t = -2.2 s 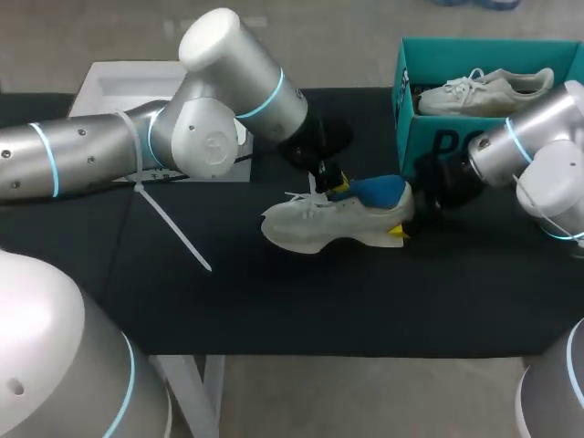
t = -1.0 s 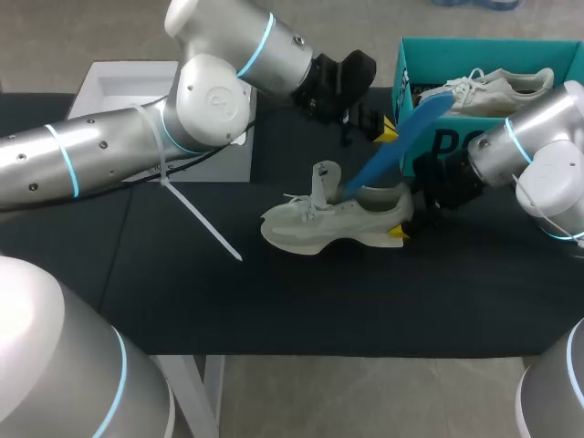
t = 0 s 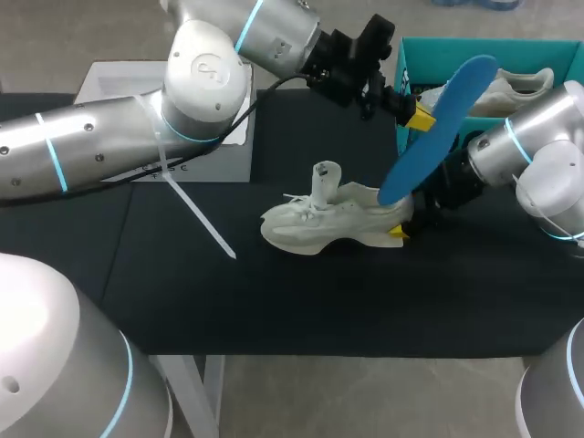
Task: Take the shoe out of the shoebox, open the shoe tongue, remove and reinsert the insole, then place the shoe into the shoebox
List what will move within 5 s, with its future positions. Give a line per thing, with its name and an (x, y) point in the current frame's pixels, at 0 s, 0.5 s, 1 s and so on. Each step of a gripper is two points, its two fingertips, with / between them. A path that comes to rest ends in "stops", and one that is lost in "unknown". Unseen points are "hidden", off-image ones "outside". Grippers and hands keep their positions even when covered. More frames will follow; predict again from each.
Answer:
blue and black insole: (436, 132) (428, 140) (419, 147) (408, 153) (386, 151) stops
robot's left gripper: (429, 124)/(429, 125) (425, 145)/(425, 145) (400, 144)/(400, 144) (389, 139)/(389, 139) (366, 140)/(365, 140) stops
robot's right gripper: (391, 235)/(388, 210) (391, 235)/(388, 210) (391, 235)/(388, 210) (391, 235)/(388, 210) (391, 235)/(388, 210) (395, 240)/(392, 209) (396, 226)/(398, 193) (401, 209)/(399, 175) (397, 208)/(395, 175) (395, 209)/(393, 175) (380, 193)/(378, 158)

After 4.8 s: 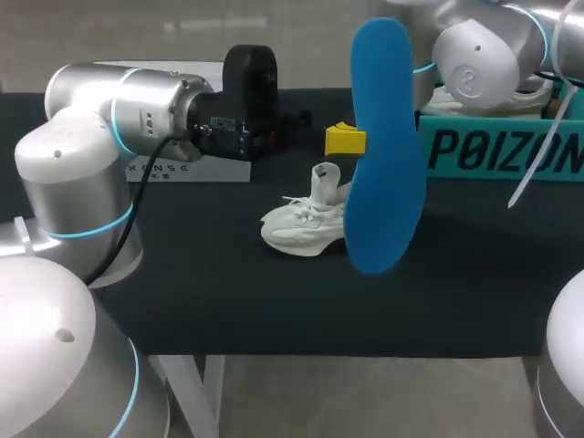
white sneaker: (338, 220) (338, 220) (338, 222) (338, 220) (338, 218) (340, 214) (342, 202) (347, 191) (356, 190) stops
robot's right gripper: (392, 201)/(391, 166) (366, 197)/(363, 162) (362, 207)/(358, 173) (362, 196)/(360, 177) (357, 200)/(356, 190) (359, 197)/(359, 195) (379, 194)/(380, 193) (359, 192)/(361, 191) (362, 197)/(364, 197) (363, 201)/(365, 201) (360, 205)/(364, 204)

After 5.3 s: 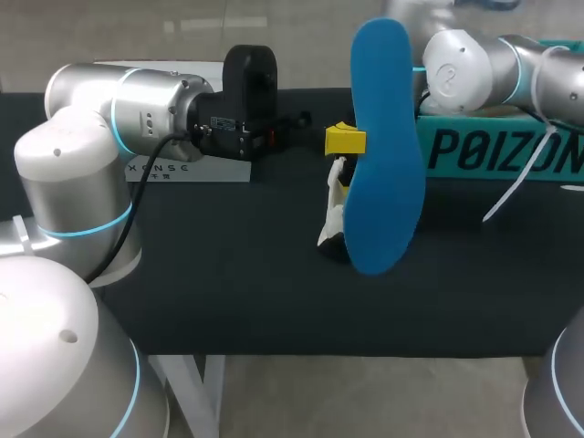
blue and black insole: (384, 151) (384, 151) (384, 151) (384, 151) (384, 151) (384, 153) (379, 133) (369, 106) (366, 116) (375, 127) (381, 107)
robot's left gripper: (364, 141)/(364, 142) (364, 141)/(364, 142) (364, 141)/(364, 142) (364, 141)/(364, 142) (364, 141)/(364, 142) (364, 141)/(364, 142) (356, 134)/(355, 134) (356, 105)/(356, 105) (351, 116)/(351, 116) (355, 117)/(354, 118) (364, 111)/(364, 112)
robot's right gripper: (348, 198)/(368, 196) (354, 187)/(392, 185) (360, 153)/(397, 166) (408, 95)/(430, 128) (438, 65)/(438, 109) (434, 64)/(430, 107) stops

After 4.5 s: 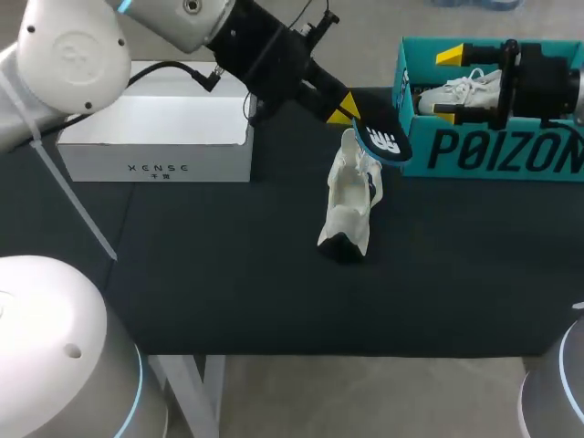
blue and black insole: (375, 127) (381, 107) (384, 126) (387, 134) (393, 128) (401, 123) (404, 124) (395, 130) (385, 130) (380, 137) (376, 139)
robot's left gripper: (355, 117)/(354, 118) (364, 111)/(364, 112) (378, 136)/(377, 136) (378, 134)/(378, 135) (372, 127)/(371, 127) (389, 122)/(389, 123) (395, 122)/(394, 122) (387, 103)/(366, 121) (388, 83)/(339, 108) (399, 66)/(346, 81) (404, 53)/(349, 60)
robot's right gripper: (435, 62)/(432, 106) (435, 62)/(432, 106) (435, 62)/(432, 106) (435, 62)/(432, 105) (428, 69)/(424, 111) (416, 74)/(415, 107) (414, 97)/(414, 101) (403, 110)/(403, 113) (393, 108)/(394, 110) (389, 117)/(389, 120) (382, 119)/(383, 122)

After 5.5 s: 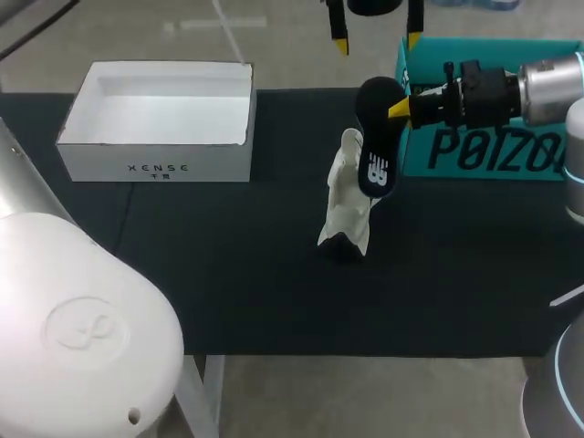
blue and black insole: (380, 134) (380, 133) (383, 130) (387, 117) (385, 110) (384, 112) (382, 115) (381, 118) (376, 124) (363, 131) (355, 137)
robot's left gripper: (404, 48)/(349, 53) (387, 33)/(333, 44) (360, 41)/(316, 63) (361, 44)/(331, 86) (371, 53)/(352, 91) (373, 74)/(372, 88) (372, 85)/(369, 96) (378, 85)/(374, 98) (373, 97)/(373, 99) (355, 108)/(355, 110) (347, 114)/(347, 116)
robot's right gripper: (388, 115)/(389, 117) (389, 113)/(389, 115) (390, 113)/(390, 115) (398, 97)/(398, 99) (391, 86)/(391, 89) (390, 95)/(390, 97) (390, 94)/(390, 96) (388, 96)/(388, 98) (388, 97)/(388, 105) (451, 96)/(465, 127) (523, 71)/(540, 101)

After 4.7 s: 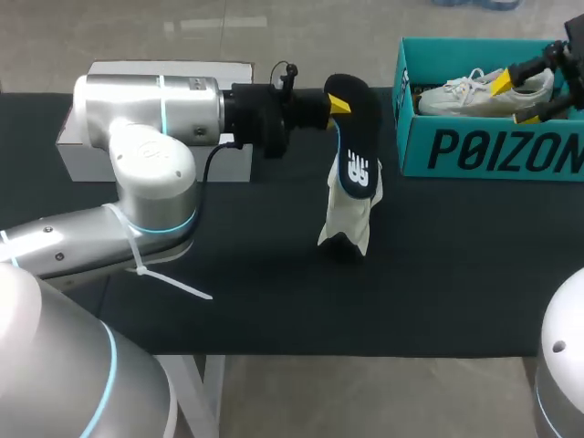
blue and black insole: (355, 134) (356, 137) (359, 135) (363, 136) (365, 165) (361, 175) (355, 180) (349, 185) (353, 190) (354, 195) (351, 197)
robot's left gripper: (349, 110)/(348, 112) (349, 114)/(348, 116) (353, 111)/(352, 114) (355, 107)/(355, 109) (359, 134)/(358, 137) (357, 167)/(355, 169) (353, 170)/(352, 172) (343, 182)/(341, 184) (356, 186)/(354, 188) (352, 195)/(351, 197) (348, 199)/(347, 201)
robot's right gripper: (482, 99)/(503, 125) (522, 75)/(539, 107) (517, 75)/(539, 108) stops

